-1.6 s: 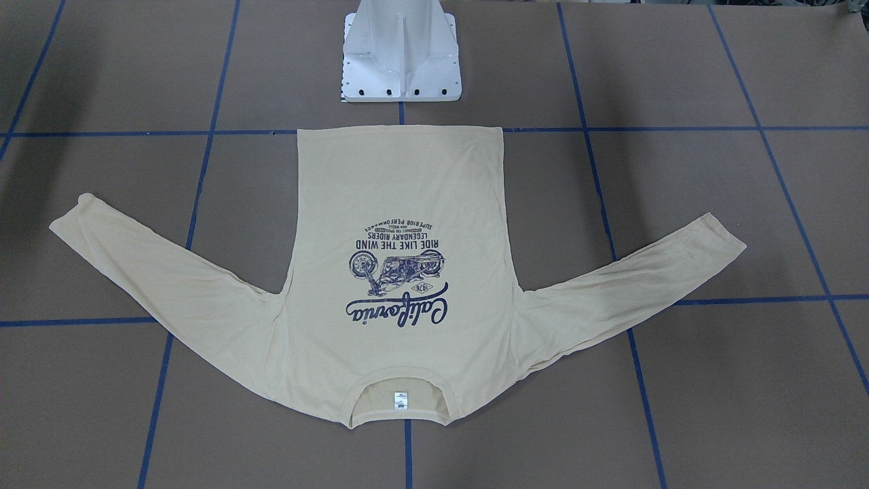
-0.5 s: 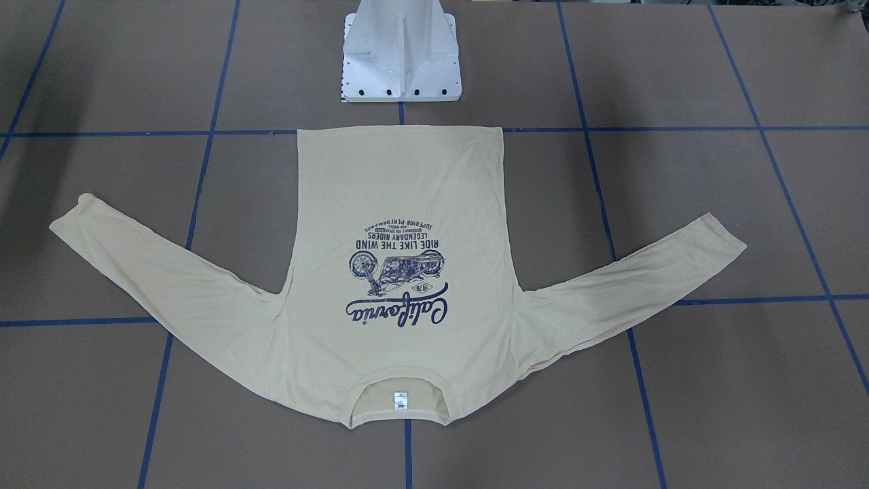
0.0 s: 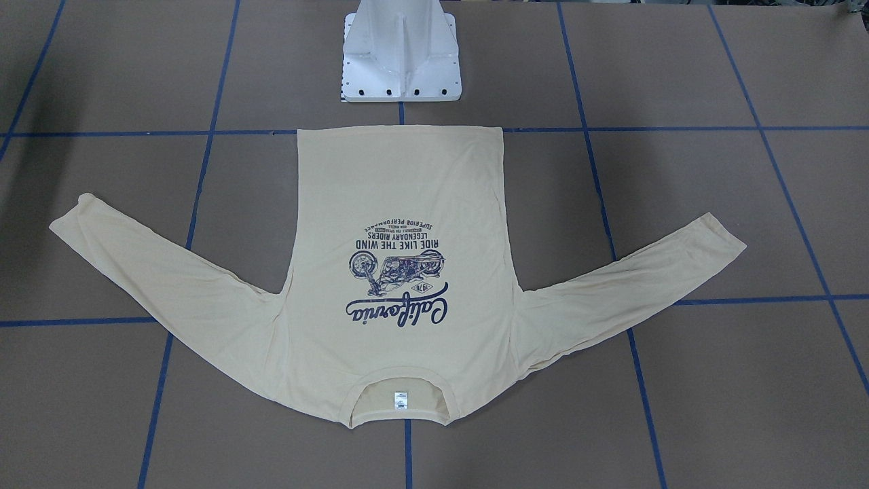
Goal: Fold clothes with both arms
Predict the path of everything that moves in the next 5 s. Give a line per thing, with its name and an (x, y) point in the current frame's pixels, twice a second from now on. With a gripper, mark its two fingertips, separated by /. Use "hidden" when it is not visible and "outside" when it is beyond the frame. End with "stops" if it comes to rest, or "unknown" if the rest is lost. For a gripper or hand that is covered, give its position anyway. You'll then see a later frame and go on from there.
robot's right gripper: outside outside outside (47, 226)/outside (62, 231)/(19, 239) (68, 224)/(34, 229) (73, 223)/(43, 227) (75, 225)/(47, 229) (74, 226)/(48, 229) (71, 227)/(52, 230) (69, 228)/(68, 228)

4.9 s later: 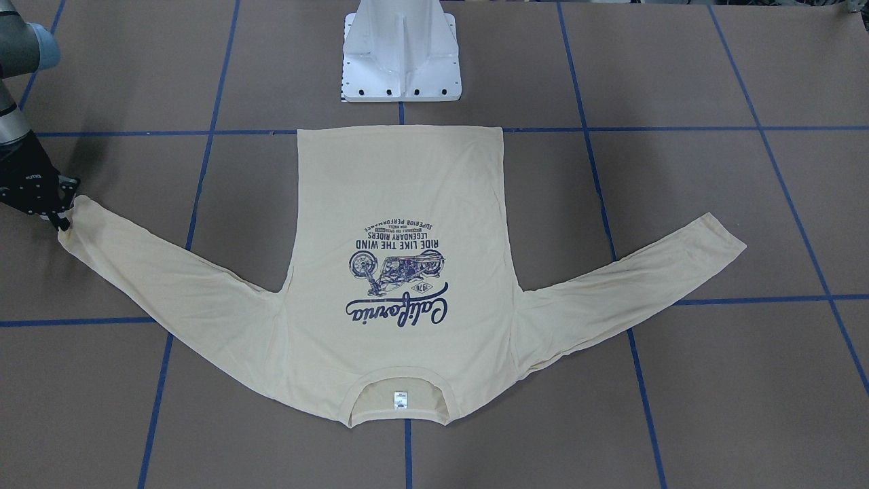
cream long-sleeve printed shirt: (399, 277) (404, 278) (409, 279) (415, 279) (421, 278) (427, 277) stops
robot's left gripper: outside outside outside outside outside outside outside outside outside outside/(812, 201) (820, 222)/(768, 208)
robot's right gripper: (66, 229)/(64, 229) (69, 220)/(68, 220) (139, 236)/(138, 236) (305, 263)/(304, 263) (450, 289)/(449, 289) (511, 287)/(510, 287) (530, 282)/(527, 282) (570, 272)/(521, 268) (533, 269)/(467, 262) (321, 252)/(253, 256) (132, 217)/(65, 230)

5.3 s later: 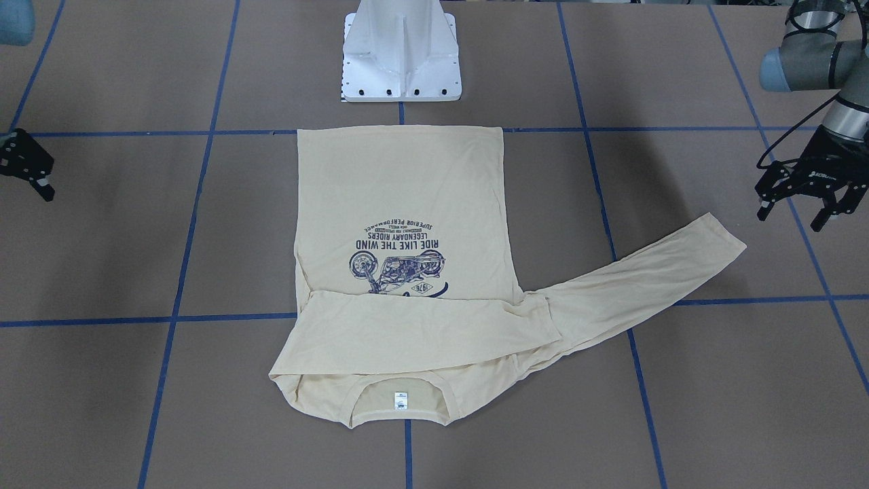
robot's left gripper: (812, 229)/(762, 219) (776, 241)/(740, 235) (753, 251)/(736, 249) (752, 253)/(737, 251) (753, 253)/(737, 251) (751, 252)/(734, 250) (747, 251)/(729, 248) (745, 248)/(728, 245) (743, 247)/(726, 244) (734, 246)/(730, 245) (711, 233)/(711, 233)
robot's right gripper: (57, 200)/outside (9, 190)/outside stops

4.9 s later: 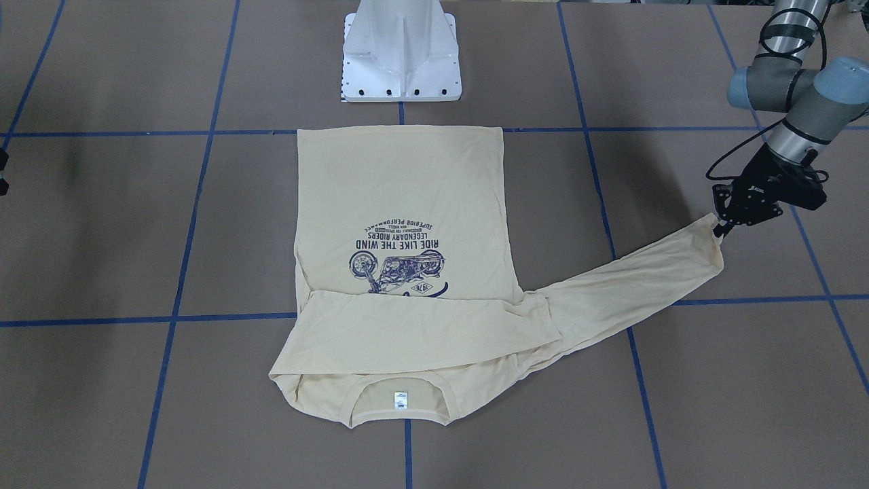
cream long-sleeve printed shirt: (428, 277) (423, 278) (418, 278) (413, 278) (409, 278) stops
robot's left gripper: (717, 237)/(717, 237) (686, 215)/(686, 215) (598, 206)/(597, 205) (455, 239)/(454, 239) (353, 272)/(352, 272) (309, 278)/(309, 278) (294, 279)/(293, 279) (308, 286)/(292, 289) (361, 299)/(353, 300) (481, 228)/(435, 224) (512, 167)/(465, 158)
robot's right gripper: (5, 193)/outside (5, 193)/outside (5, 194)/outside (5, 195)/outside (5, 195)/outside (6, 195)/outside (6, 194)/outside (6, 194)/outside (13, 196)/outside (105, 181)/(47, 189) (218, 142)/(168, 146)

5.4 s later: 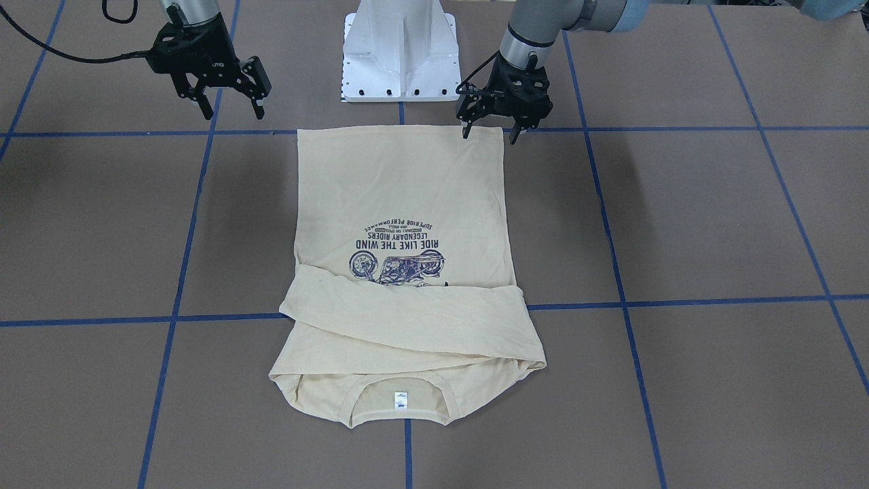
robot's left gripper: (509, 143)/(467, 137) (509, 131)/(474, 129) (508, 135)/(480, 134) (506, 137)/(482, 137) (495, 138)/(494, 138) (491, 134)/(490, 134) (485, 127)/(485, 127) stops
robot's right gripper: (261, 118)/(214, 119) (279, 110)/(233, 110) (294, 108)/(247, 107) (296, 110)/(249, 108) (295, 111)/(249, 109) (302, 122)/(257, 121) (309, 126)/(275, 125) (303, 129)/(288, 128) (307, 130)/(293, 130) (307, 134)/(292, 133) (304, 135)/(301, 134)

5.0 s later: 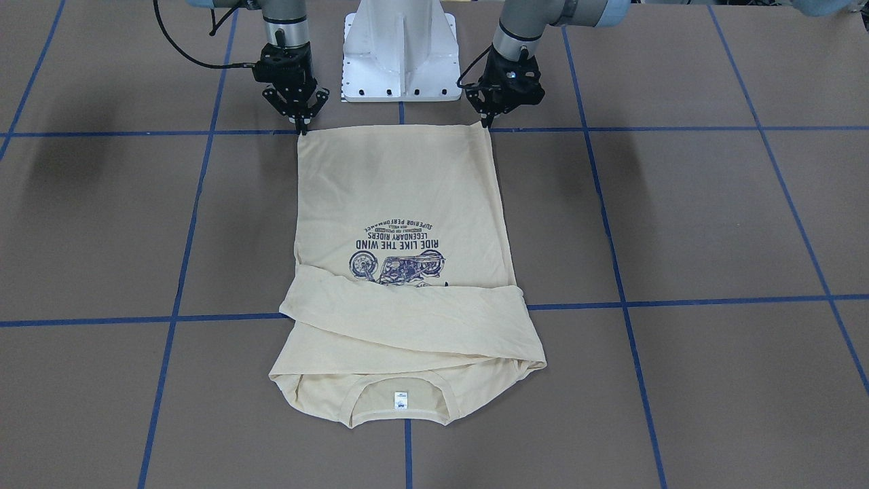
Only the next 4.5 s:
cream long-sleeve printed shirt: (403, 277) (404, 242) (405, 206) (408, 185) (414, 200) (420, 215) (421, 222) stops
robot's left gripper: (485, 126)/(485, 126) (484, 124)/(483, 124) (477, 72)/(477, 72) outside (492, 57)/(491, 57) (510, 121)/(510, 121) (529, 153)/(529, 153) (528, 211)/(527, 211) (532, 247)/(531, 247) (537, 253)/(537, 253)
robot's right gripper: (305, 134)/(302, 134) (310, 133)/(310, 133) (301, 94)/(301, 94) (284, 15)/(284, 15) (310, 87)/(309, 87) (311, 155)/(311, 155) (311, 185)/(311, 185) (322, 235)/(321, 235) (317, 263)/(317, 263) (313, 269)/(313, 269)

